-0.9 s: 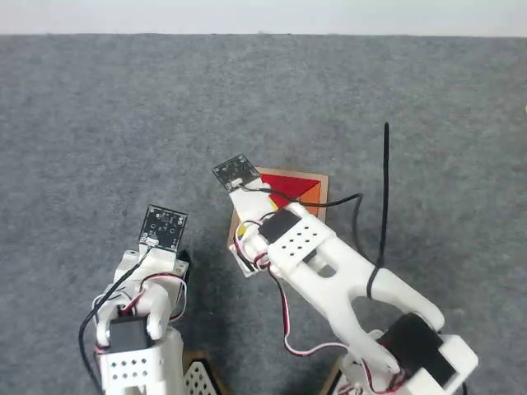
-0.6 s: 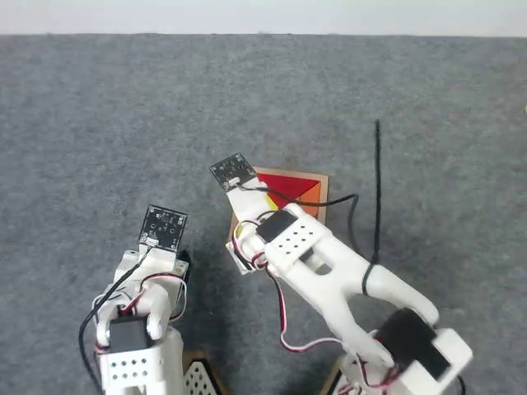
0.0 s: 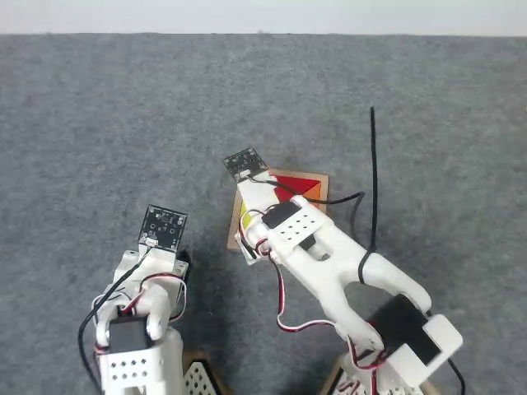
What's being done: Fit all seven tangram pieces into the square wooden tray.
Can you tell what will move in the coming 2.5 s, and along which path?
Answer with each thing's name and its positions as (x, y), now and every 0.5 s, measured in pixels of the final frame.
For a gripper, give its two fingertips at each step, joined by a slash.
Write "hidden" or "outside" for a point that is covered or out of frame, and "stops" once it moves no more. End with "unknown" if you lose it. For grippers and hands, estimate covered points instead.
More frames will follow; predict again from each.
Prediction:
right gripper: (268, 207)/(261, 211) (271, 205)/(263, 209) (298, 190)/(291, 194) (387, 241)/(378, 242) (403, 258)/(394, 258) (413, 268)/(404, 268)

